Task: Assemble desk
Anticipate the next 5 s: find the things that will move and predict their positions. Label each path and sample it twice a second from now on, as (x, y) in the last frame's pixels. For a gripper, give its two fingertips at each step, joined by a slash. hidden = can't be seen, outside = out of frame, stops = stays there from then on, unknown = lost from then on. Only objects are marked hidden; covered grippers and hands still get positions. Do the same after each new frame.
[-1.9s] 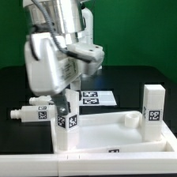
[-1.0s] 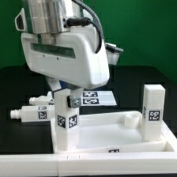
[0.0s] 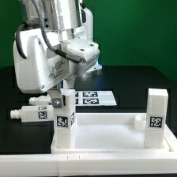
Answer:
white desk top: (108, 135) (109, 136) (109, 137) (109, 137) (109, 137) (109, 137) (109, 137) (106, 135) (104, 133) (110, 125) (123, 114)
white desk leg: (64, 120) (65, 121) (65, 122) (65, 122) (65, 122) (65, 122) (65, 122) (61, 119) (58, 116) (68, 111) (90, 101)
white desk leg: (156, 120) (156, 119) (157, 119) (157, 119) (157, 119) (157, 119) (157, 119) (152, 119) (147, 119) (156, 104) (173, 84)
gripper: (67, 100)/(61, 105) (76, 86)/(67, 97) (78, 83)/(71, 94) (105, 77)/(106, 88) (103, 84)/(104, 94) (106, 105)/(108, 119) (105, 115)/(106, 127) (108, 119)/(109, 129) (108, 123)/(108, 125) (112, 105)/(112, 105) (113, 100)/(114, 101)

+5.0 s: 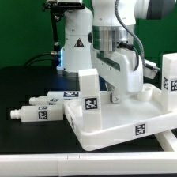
white desk top: (123, 114) (137, 110) (139, 111) (124, 109) (93, 106) (92, 108) (92, 113) (106, 123) (103, 129) (107, 131) (110, 133)
white desk leg: (90, 101) (159, 98) (175, 95) (171, 89) (143, 86) (129, 83) (129, 87) (143, 91) (139, 96) (143, 98) (145, 99)
white desk leg: (173, 84) (170, 67) (146, 68) (122, 69) (61, 64) (57, 64) (57, 69) (68, 80) (66, 91) (70, 91) (71, 94)
gripper: (113, 100)/(114, 101) (106, 99)/(108, 99) (95, 108)/(98, 107) (94, 110)/(97, 109) (77, 117)/(78, 116) (86, 123)/(86, 122) (87, 128)/(87, 127) (105, 143)/(105, 141) (100, 147)/(99, 145) (102, 149)/(102, 147) (104, 151)/(103, 150)

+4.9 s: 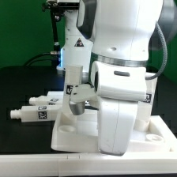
white desk top: (110, 132) (108, 137) stops
white desk leg: (147, 99) (140, 101) stops
white desk leg: (72, 92) (66, 103) stops
gripper: (104, 151)/(104, 150) (103, 154)/(102, 147) (97, 144)/(97, 127) (85, 127)/(95, 113) (53, 77)/(77, 69) (47, 73)/(76, 67) (24, 51)/(52, 46) (30, 66)/(54, 59) (32, 79)/(53, 71) (25, 95)/(39, 84) (23, 100)/(35, 90)

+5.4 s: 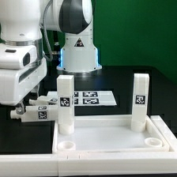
white desk leg: (39, 114) (39, 114) (35, 112) (19, 101) (14, 103) (9, 105) (11, 105) stops
white desk leg: (53, 105) (53, 105) (53, 105) (53, 105) (53, 105) (53, 105) (53, 105) (56, 105) (59, 106) stops
gripper: (22, 112)/(32, 100) (24, 117)/(34, 106) (22, 111)/(28, 106) (8, 96)/(19, 93) (5, 97)/(17, 95) (9, 98)/(19, 98) (9, 99)/(18, 100) (9, 99)/(23, 100) (5, 93)/(27, 92) (2, 93)/(24, 91) outside/(7, 94)

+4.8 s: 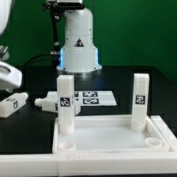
white desk leg: (11, 105) (11, 105) (11, 105) (12, 100) (7, 86) (8, 79) (23, 76) (56, 72) (68, 73) (119, 71) (137, 81)
gripper: outside/(7, 91) outside/(11, 99) outside/(16, 108) (1, 106)/(10, 107) outside/(6, 80) outside/(3, 78) outside/(7, 71) (38, 53)/(55, 52) (52, 55)/(69, 55) (123, 52)/(141, 51) (130, 57)/(147, 55)

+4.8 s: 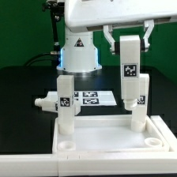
white desk leg: (140, 101) (140, 101) (140, 101) (140, 101) (139, 100) (142, 101) (143, 101) stops
white desk leg: (130, 71) (146, 95) (153, 97) (155, 104) (158, 110) (159, 114) (160, 115) (160, 115) (159, 115) (157, 115) (155, 116)
gripper: (121, 53)/(139, 51) (139, 75)/(156, 74) (146, 78)/(163, 78) (154, 85)/(170, 84) (152, 92)/(168, 91) (153, 98)/(169, 98) (141, 95)/(173, 93) (142, 99)/outside (153, 100)/(173, 99) (149, 99)/(164, 101) (148, 99)/(158, 102)

